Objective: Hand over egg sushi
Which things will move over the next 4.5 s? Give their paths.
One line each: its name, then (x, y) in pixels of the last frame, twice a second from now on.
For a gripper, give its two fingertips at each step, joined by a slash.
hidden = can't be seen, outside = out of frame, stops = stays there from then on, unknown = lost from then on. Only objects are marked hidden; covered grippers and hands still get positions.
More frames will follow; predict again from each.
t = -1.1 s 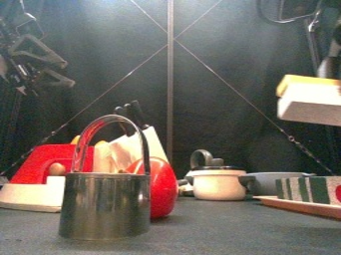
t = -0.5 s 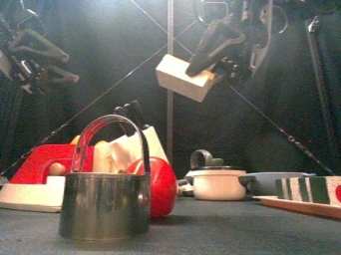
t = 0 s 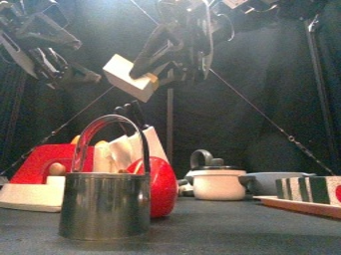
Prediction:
white and yellow egg sushi: (131, 78) (119, 84) (119, 90) (119, 94) (117, 97) (116, 95) (116, 96) (116, 96) (115, 97) (112, 96)
left gripper: (80, 45)/(100, 78) (100, 61)/(104, 84) (97, 44)/(106, 69) (105, 61)/(113, 78) (109, 78)/(117, 87) (111, 88)/(116, 92) (111, 90)/(116, 91) (109, 92)/(115, 89) (108, 92)/(113, 88) (104, 88)/(109, 86)
right gripper: (132, 77)/(149, 87) (118, 82)/(135, 93) (118, 90)/(135, 98) (117, 94)/(135, 102) (116, 98)/(133, 105) (114, 96)/(132, 103) (114, 96)/(132, 103) (114, 97)/(132, 104) (113, 94)/(133, 106) (109, 85)/(133, 109)

